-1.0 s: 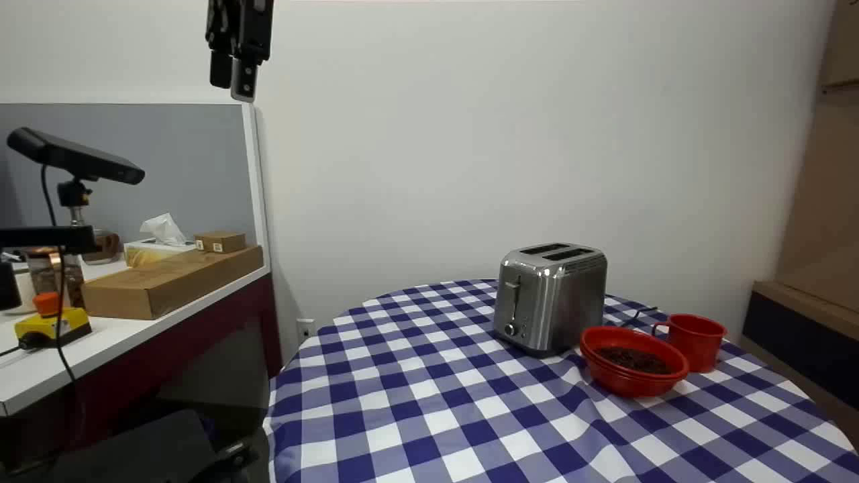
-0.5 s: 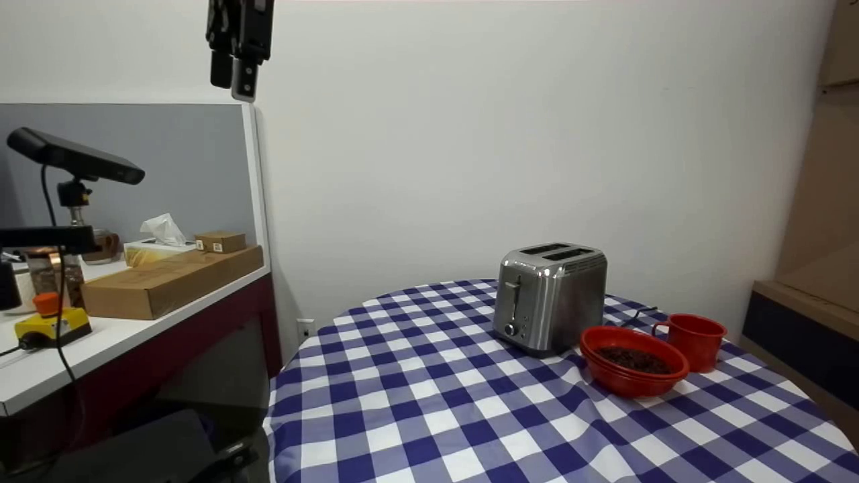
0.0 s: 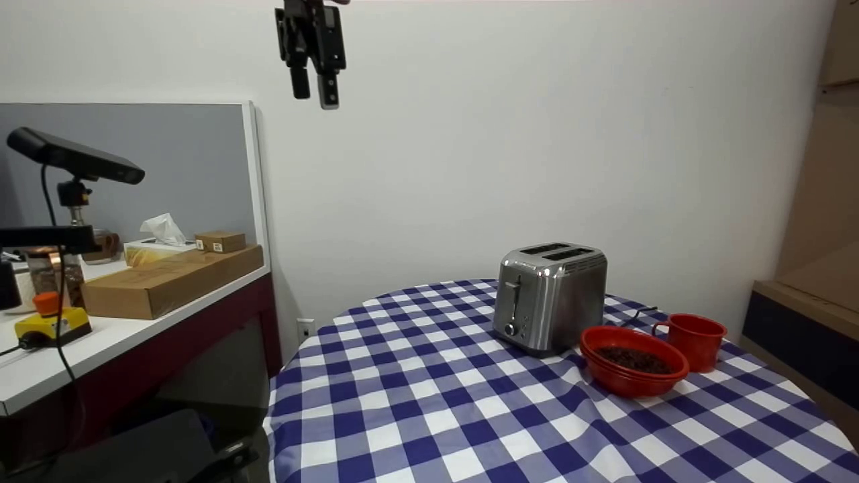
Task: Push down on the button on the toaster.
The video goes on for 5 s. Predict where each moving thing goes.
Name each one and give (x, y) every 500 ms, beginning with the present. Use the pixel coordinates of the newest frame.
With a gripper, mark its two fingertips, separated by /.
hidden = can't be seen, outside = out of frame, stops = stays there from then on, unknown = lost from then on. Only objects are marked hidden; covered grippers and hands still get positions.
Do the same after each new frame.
toaster lever: (511, 283) (511, 283) (511, 283) (511, 283) (511, 283) (513, 283) (514, 283) (514, 283) (514, 287) (513, 301) (512, 311)
gripper: (333, 110)/(308, 101) (434, 149)/(402, 146) (490, 194)/(459, 194) (506, 225)/(493, 224) (510, 254)/(509, 254) (512, 264)/(512, 264) (502, 277)/(502, 277) (506, 283)/(506, 282) (519, 284)/(519, 284) (511, 299)/(511, 298) (509, 308)/(508, 308)

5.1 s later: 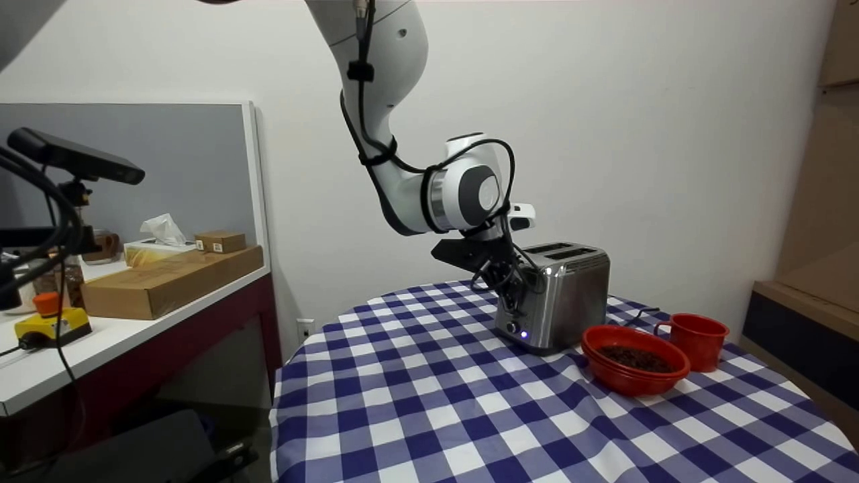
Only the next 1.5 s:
gripper: (509, 308)/(509, 308) (489, 310)/(481, 303) (439, 281)/(423, 262) (435, 249)/(403, 240)

